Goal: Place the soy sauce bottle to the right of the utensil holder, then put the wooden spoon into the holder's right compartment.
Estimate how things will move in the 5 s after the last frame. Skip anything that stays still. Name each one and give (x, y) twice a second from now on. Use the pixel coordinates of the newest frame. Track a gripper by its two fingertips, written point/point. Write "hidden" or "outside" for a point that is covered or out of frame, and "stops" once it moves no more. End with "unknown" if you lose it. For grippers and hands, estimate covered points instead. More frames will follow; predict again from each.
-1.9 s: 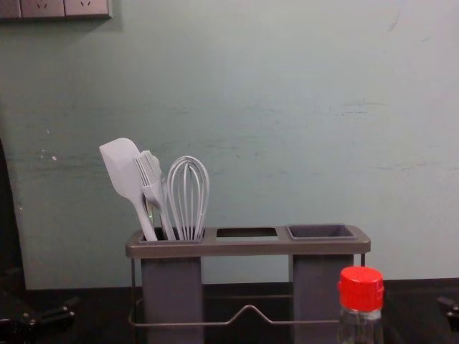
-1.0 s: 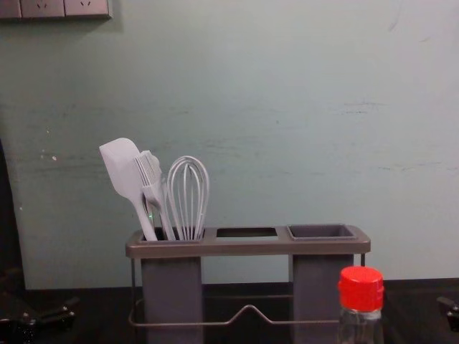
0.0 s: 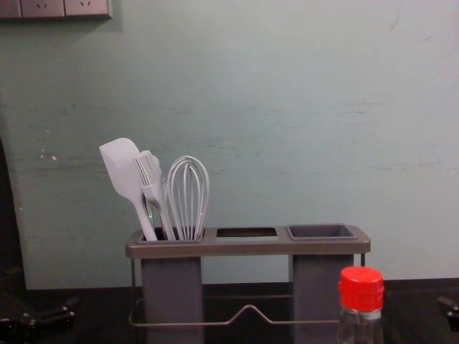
right gripper: (450, 340)/(441, 303) (450, 340)/(441, 303) outside outside outside (427, 343)/(436, 297) (372, 330)/(400, 281) (335, 318)/(372, 274) (318, 312)/(357, 272) (318, 310)/(354, 273) (326, 300)/(351, 279)

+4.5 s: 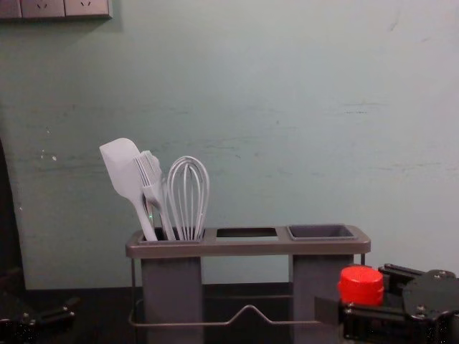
soy sauce bottle with red cap: (360, 312) (364, 311) (384, 305) (421, 297) (458, 288) (432, 283) (407, 279) (410, 282) (412, 285) (409, 286) (406, 285)
right gripper: (318, 310)/(354, 273) (326, 300)/(351, 279) (347, 289)/(372, 269) (400, 262)/(415, 246) (453, 235)/(458, 224) (417, 231)/(430, 221) (382, 227)/(402, 219) (384, 232)/(404, 223) (385, 237)/(405, 227) (382, 239)/(403, 230) (377, 243)/(405, 230)

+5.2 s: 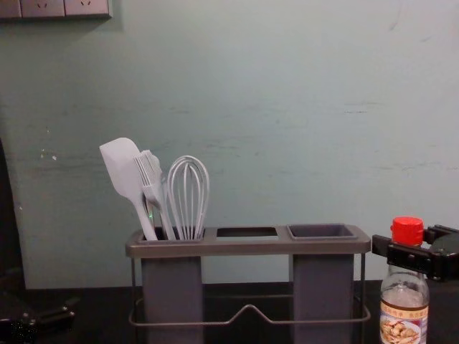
right gripper: (374, 244)/(406, 230) (372, 246)/(412, 229) (377, 239)/(420, 221) (406, 218)/(447, 199) (413, 252)/(452, 226) (399, 342)/(448, 335) outside outside outside outside outside

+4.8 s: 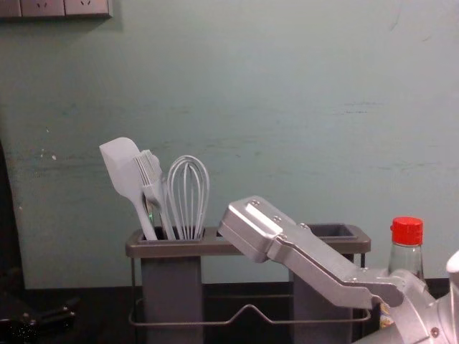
wooden spoon: hidden hidden hidden hidden (268, 242) (297, 159) (317, 96) (312, 102) (307, 115) (303, 129) (304, 147)
right gripper: outside outside outside outside (194, 202)/(251, 174) (234, 106)/(291, 88) (266, 38)/(321, 27) (268, 50)/(320, 37) (264, 67)/(315, 51) (260, 84)/(309, 66) (263, 103)/(311, 85)

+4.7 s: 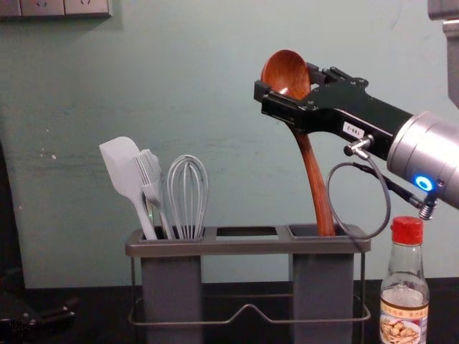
wooden spoon: (301, 135) (306, 155) (311, 176) (311, 187) (311, 198) (310, 209) (303, 225) stops
right gripper: (259, 90)/(307, 72) (265, 112)/(313, 93) (272, 134)/(320, 115) (274, 146)/(322, 127) (276, 158)/(325, 139) (277, 168)/(327, 148) (276, 169)/(326, 147) (295, 147)/(350, 127) (311, 131)/(369, 112) outside outside

